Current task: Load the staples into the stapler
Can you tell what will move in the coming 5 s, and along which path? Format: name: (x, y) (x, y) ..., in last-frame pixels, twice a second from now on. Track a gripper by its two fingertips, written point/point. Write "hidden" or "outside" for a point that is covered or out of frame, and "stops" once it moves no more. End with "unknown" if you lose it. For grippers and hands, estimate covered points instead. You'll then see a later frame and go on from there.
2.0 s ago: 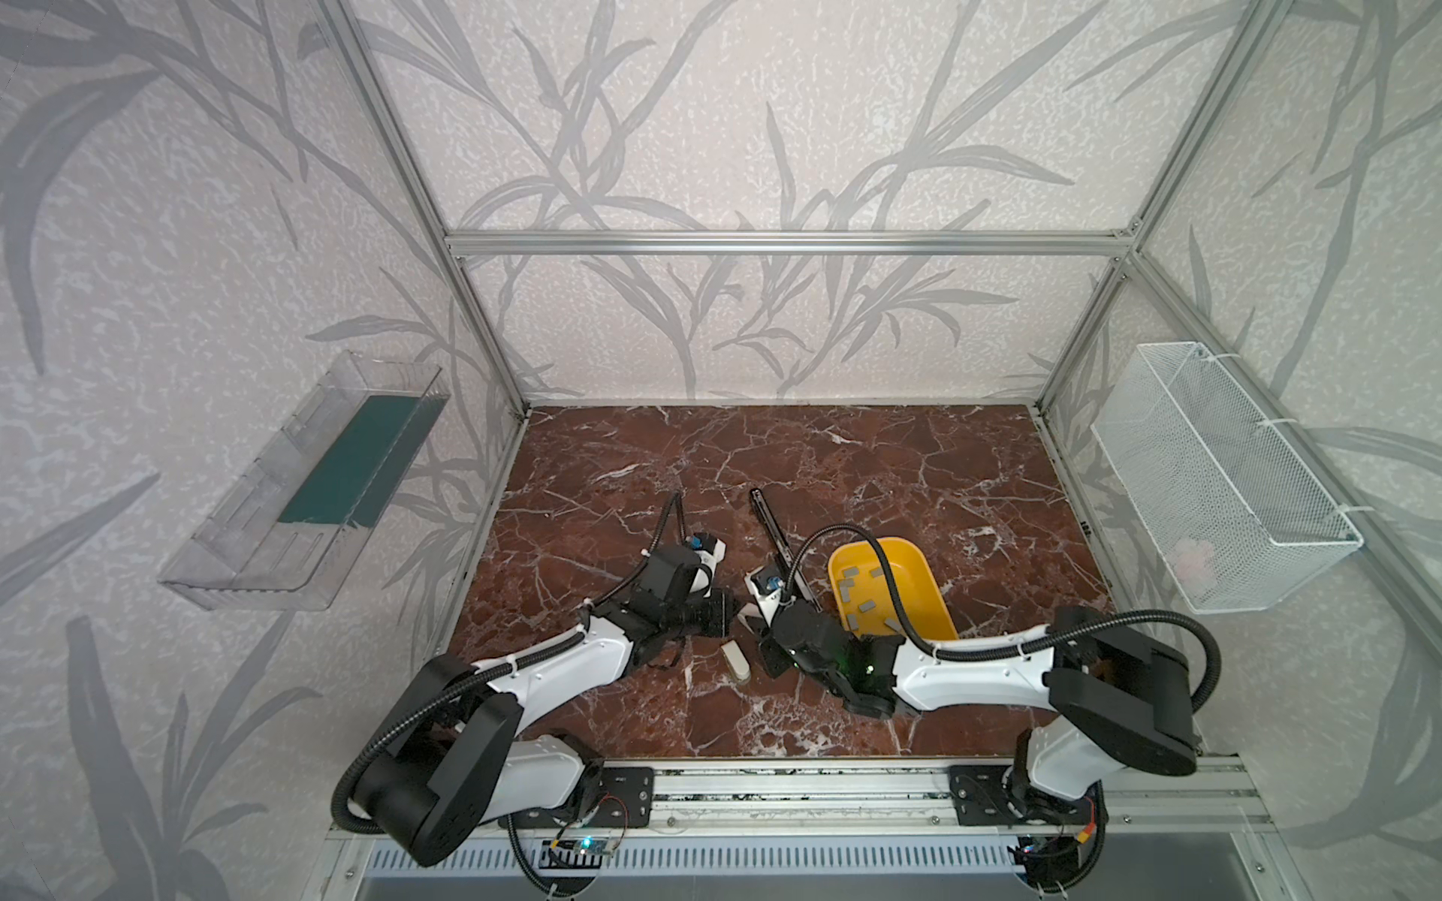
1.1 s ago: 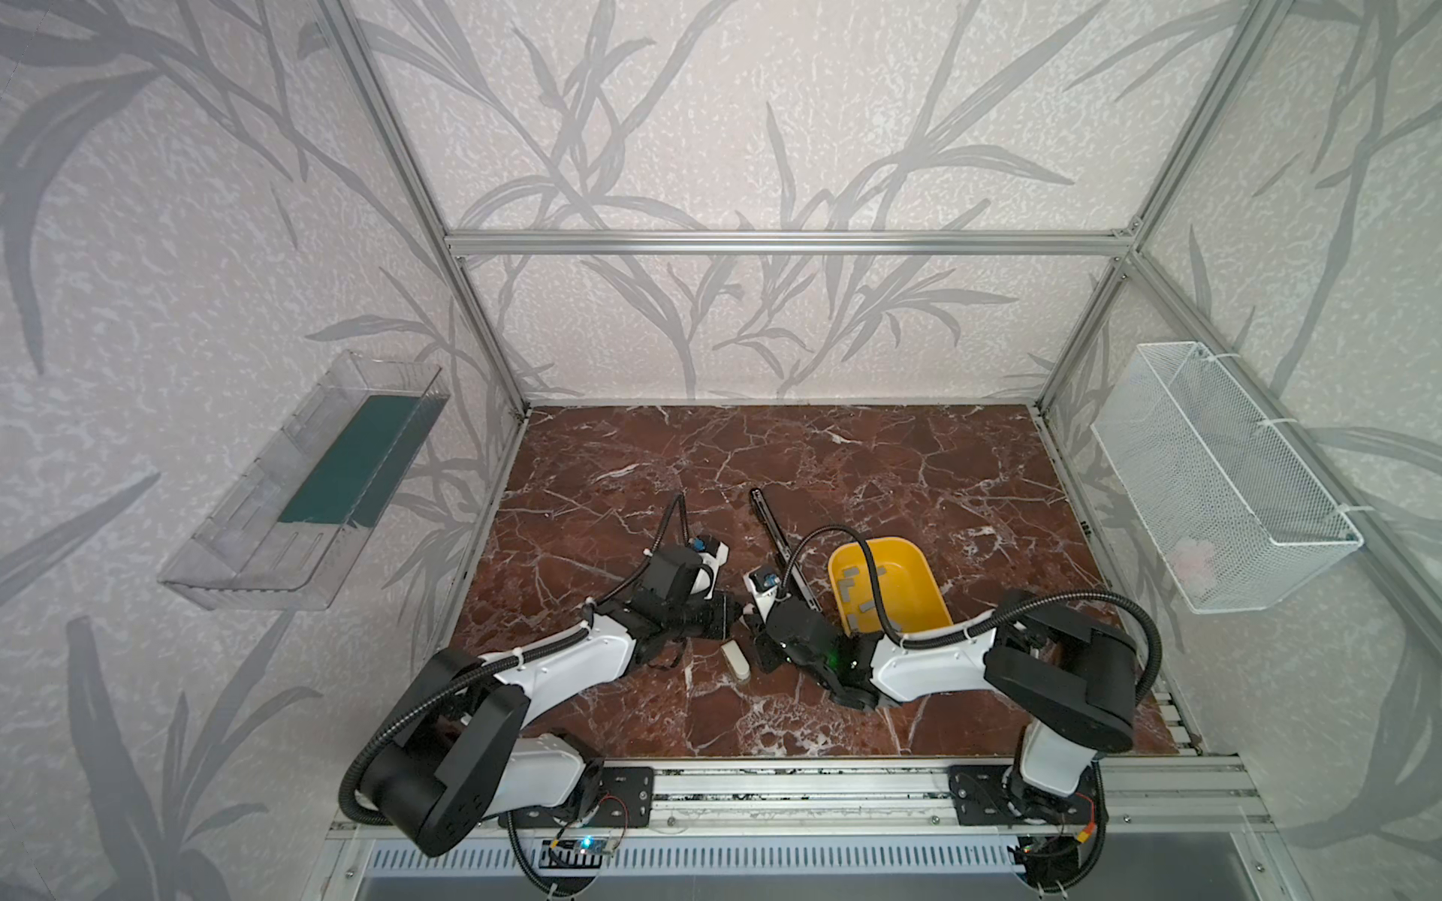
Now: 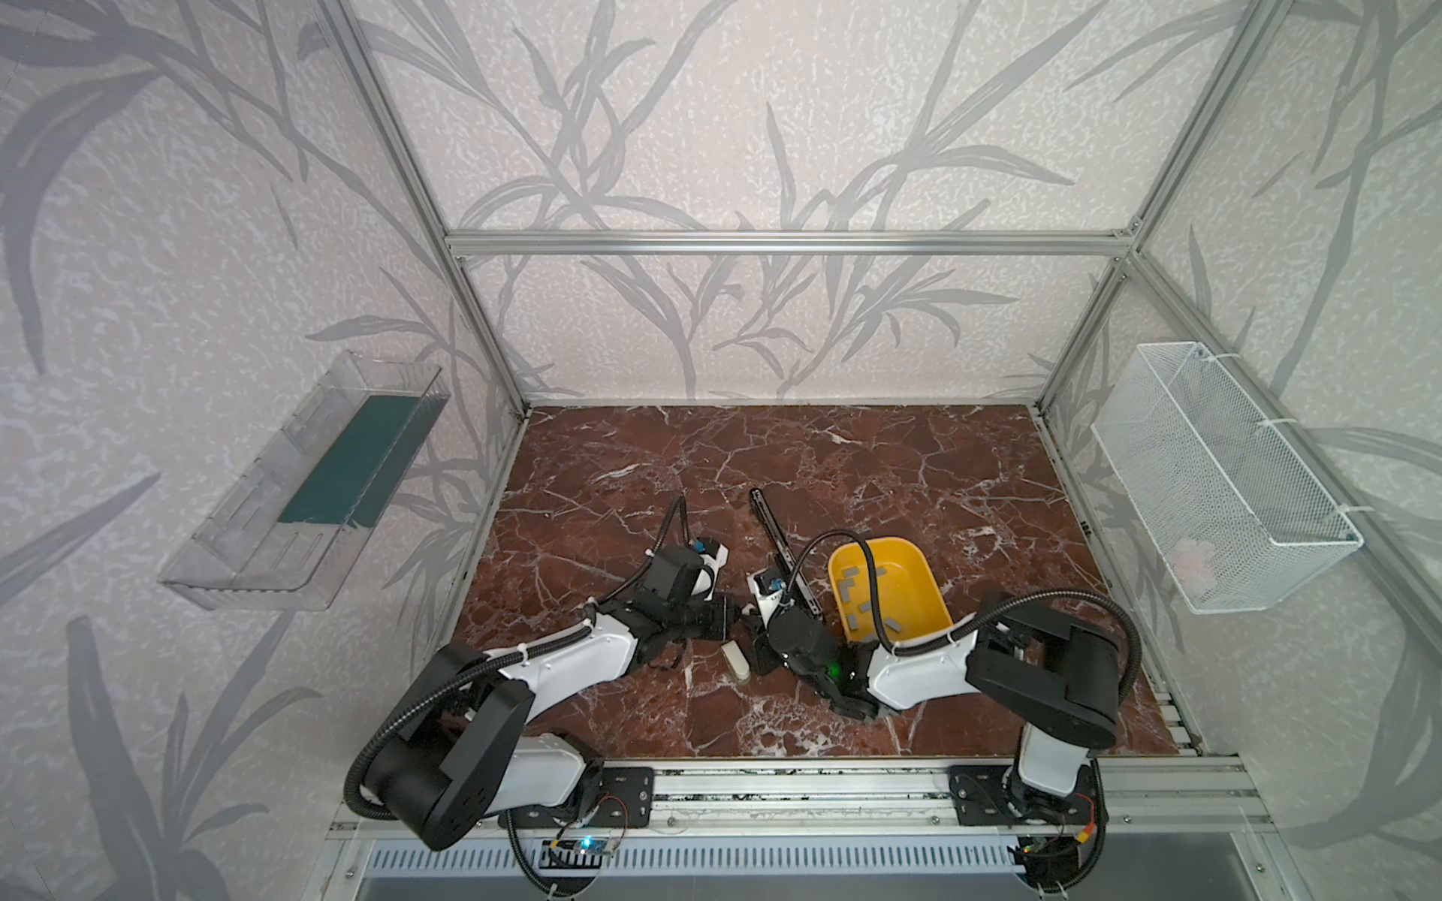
black stapler: (786, 559) (786, 559) (786, 559) (786, 559) (786, 559) (786, 559) (774, 562) (763, 570) (757, 592) stops
yellow tray of staples: (892, 601) (892, 601) (892, 601) (915, 595) stops
robot's left gripper: (742, 613)/(743, 613) (743, 610)/(744, 610) (728, 546)/(749, 545) (711, 532)/(742, 531) (715, 538)/(746, 537) (716, 538)/(747, 538) (720, 537)/(750, 536) (725, 542)/(753, 538) (733, 551)/(758, 543) (721, 545)/(746, 536) (718, 563)/(742, 550)
robot's right gripper: (741, 619)/(749, 615) (744, 617)/(754, 611) (783, 634)/(799, 625) (818, 639)/(857, 622) (804, 629)/(843, 608) (792, 614)/(815, 601) (800, 608)/(807, 603) (783, 617)/(790, 613) (782, 636)/(789, 632) stops

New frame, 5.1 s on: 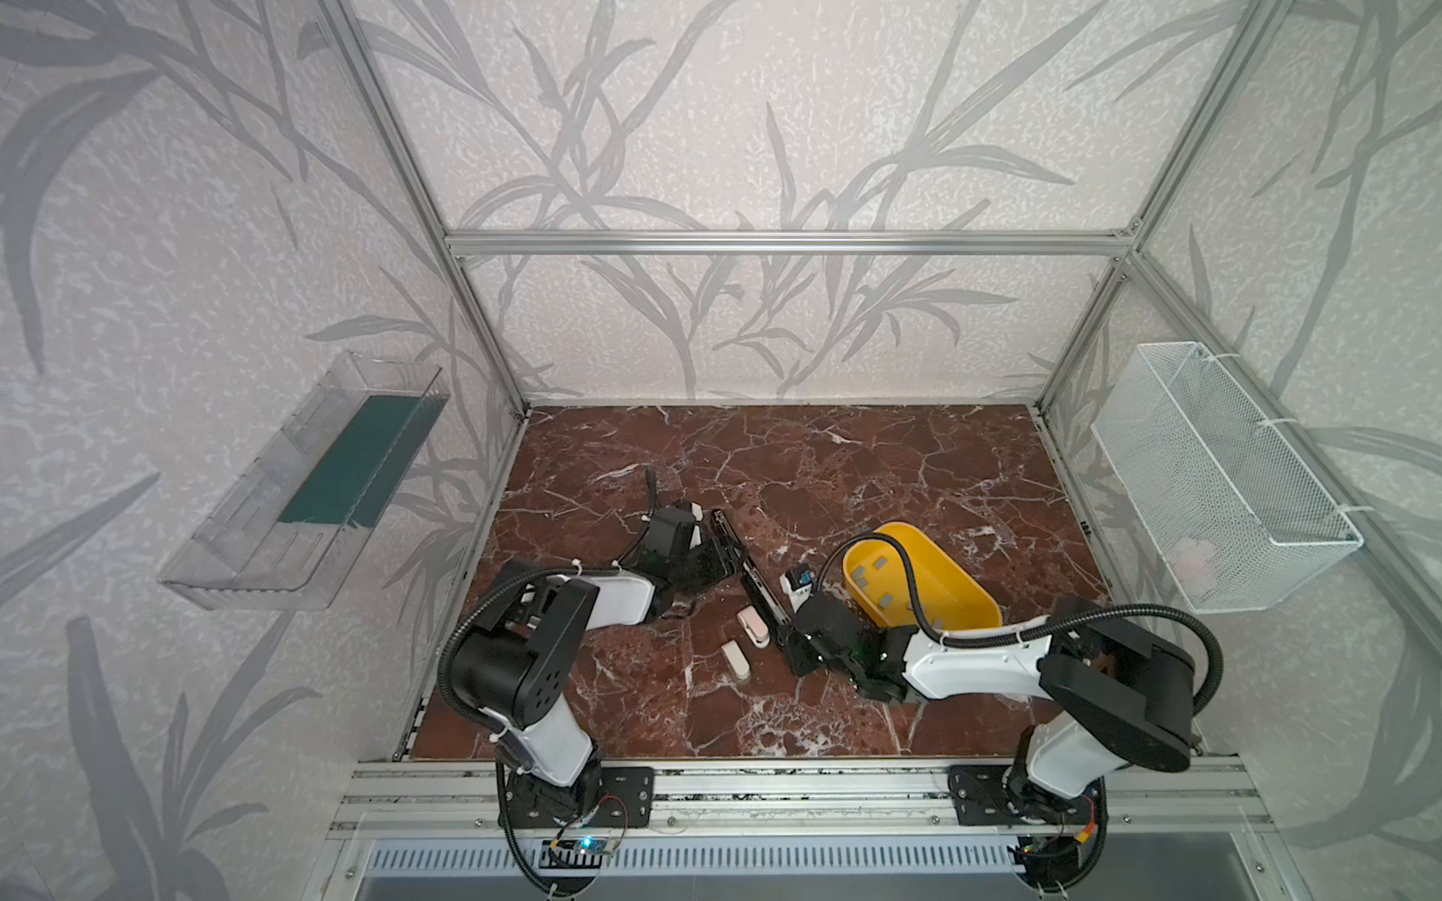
black stapler: (753, 581) (751, 583) (744, 583) (741, 583) (746, 583) (753, 590) (761, 601) (768, 608) stops
robot's left gripper: (722, 563)/(747, 551) (725, 546)/(746, 532) (727, 528)/(739, 512) (722, 531)/(736, 515) (730, 519)/(742, 513) (742, 517)/(759, 518) (757, 531)/(779, 541) (763, 544)/(785, 562) (761, 559)/(785, 591) (761, 560)/(786, 603) (755, 546)/(784, 590)

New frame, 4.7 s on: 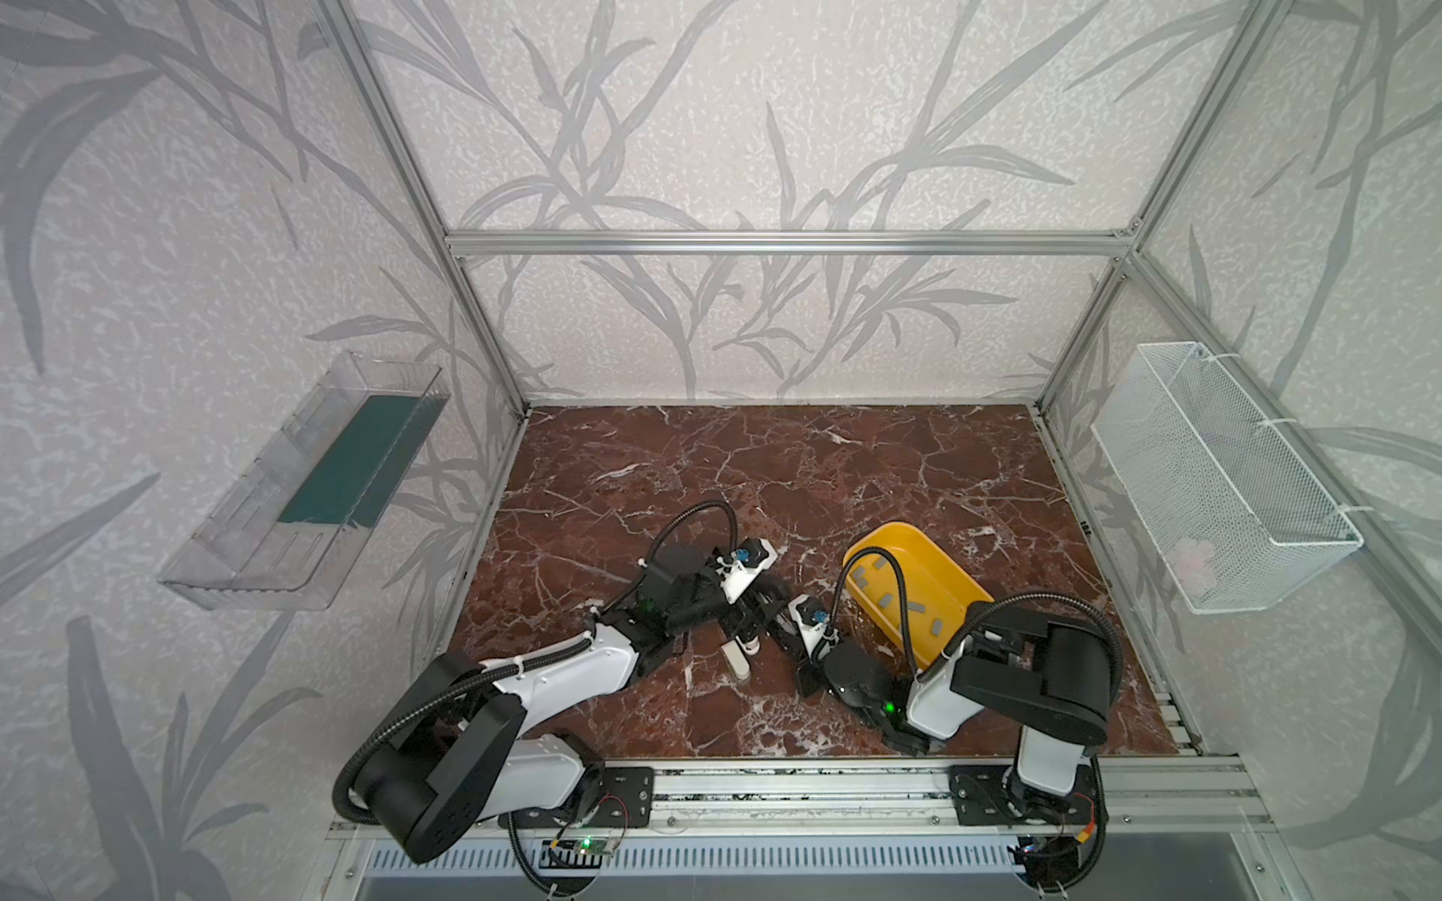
robot's left gripper: (760, 558)/(786, 601) (753, 543)/(783, 586) (735, 526)/(772, 555) (721, 541)/(753, 553) (728, 551)/(751, 555) (736, 559)/(755, 562) (756, 565)/(776, 569) (759, 569)/(778, 573) (746, 542)/(769, 548) (676, 528)/(712, 534) (524, 556)/(583, 535)
robot's right gripper: (782, 631)/(788, 626) (780, 634)/(790, 628) (776, 627)/(794, 613) (772, 616)/(784, 608) (774, 620)/(784, 613) (777, 621)/(786, 616) (775, 621)/(783, 617) (777, 623)/(784, 620) (777, 602)/(789, 596) (953, 533)/(961, 535) (957, 570)/(960, 572)

